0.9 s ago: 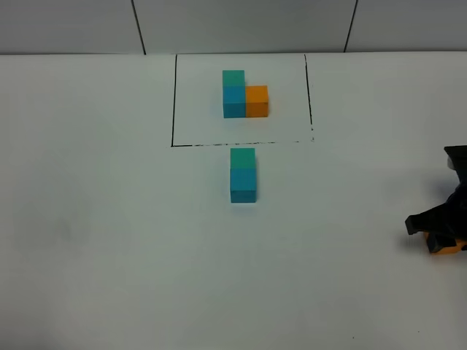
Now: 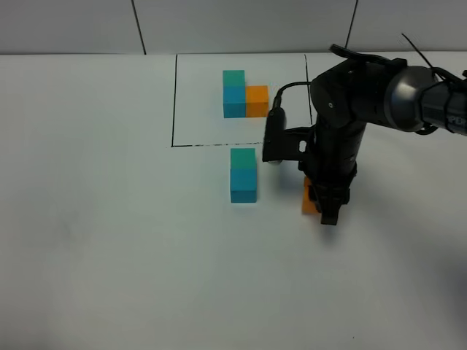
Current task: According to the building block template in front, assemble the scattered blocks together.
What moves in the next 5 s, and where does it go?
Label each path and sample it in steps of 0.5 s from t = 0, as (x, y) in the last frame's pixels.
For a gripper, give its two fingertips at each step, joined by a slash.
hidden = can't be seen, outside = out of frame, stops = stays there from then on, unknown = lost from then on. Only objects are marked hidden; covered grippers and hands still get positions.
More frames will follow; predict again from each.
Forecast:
orange block: (315, 197) (286, 187) (275, 185) (272, 187) (270, 186) (269, 186) stops
black robot gripper: (328, 222)/(323, 187) (301, 212)/(297, 178) (288, 211)/(285, 177) (285, 215)/(282, 179) (283, 216)/(280, 179) (281, 216)/(278, 179) (279, 217)/(277, 179) outside outside outside outside

